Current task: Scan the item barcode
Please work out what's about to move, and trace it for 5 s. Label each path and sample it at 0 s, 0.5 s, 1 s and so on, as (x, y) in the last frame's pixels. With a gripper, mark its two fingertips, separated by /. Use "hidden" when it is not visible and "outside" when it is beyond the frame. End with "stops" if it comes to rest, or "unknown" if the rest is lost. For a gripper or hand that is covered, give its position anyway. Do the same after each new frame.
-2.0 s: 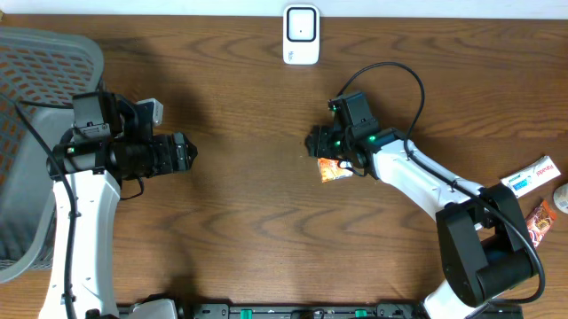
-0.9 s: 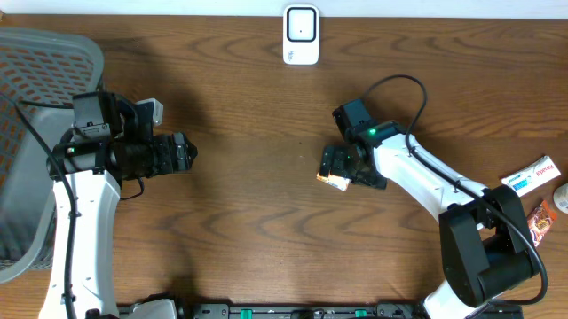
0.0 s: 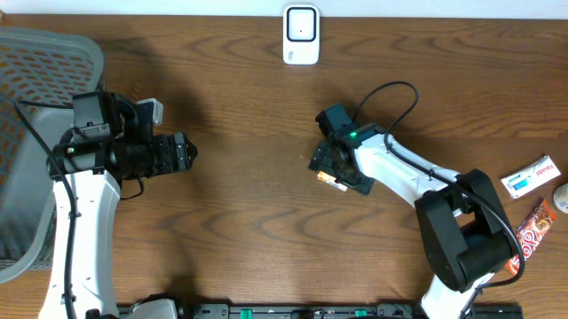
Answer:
small orange packet: (335, 176) (337, 176) (330, 179) (325, 177) (307, 109) (308, 34) (301, 17) (296, 19) (385, 38) (485, 72) (513, 159)
robot's right gripper: (320, 166)/(356, 184) (327, 168)/(351, 177) (318, 171)/(344, 179) (308, 173)/(334, 182) (291, 103)/(314, 106) (302, 27)/(326, 29) (290, 6)/(311, 6) (288, 16)/(308, 15) (315, 27)/(336, 23) (489, 73)/(513, 75) (509, 113)/(553, 135)

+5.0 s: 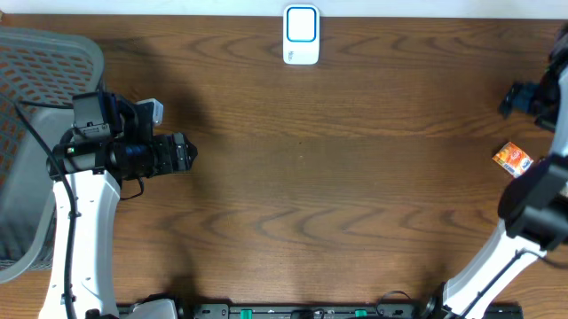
robot's left gripper: (160, 157)/(195, 151) (161, 157)/(195, 151) (160, 157)/(195, 151) (160, 157)/(195, 151) (161, 157)/(195, 151) (160, 157)/(195, 151) (160, 157)/(195, 151) (160, 157)/(195, 151) (160, 157)/(195, 151) (173, 112)/(212, 123) (167, 160)/(209, 173)
robot's right gripper: (509, 113)/(553, 135) (498, 86)/(543, 116) (539, 119)/outside outside (514, 136)/(566, 154) (473, 163)/(516, 178) (452, 171)/(490, 189) stops

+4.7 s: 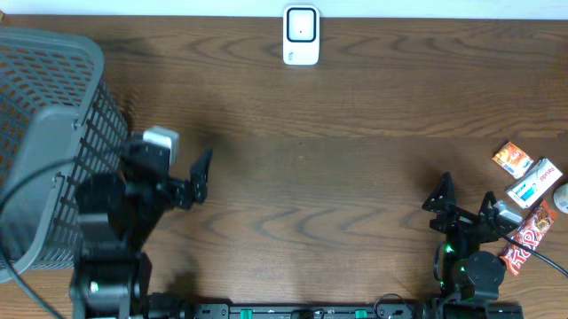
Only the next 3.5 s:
robot's left gripper: (167, 137)/(209, 150) (172, 169)/(213, 182) (176, 174)/(215, 186) (149, 178)/(190, 177) (148, 183)/(188, 181) stops

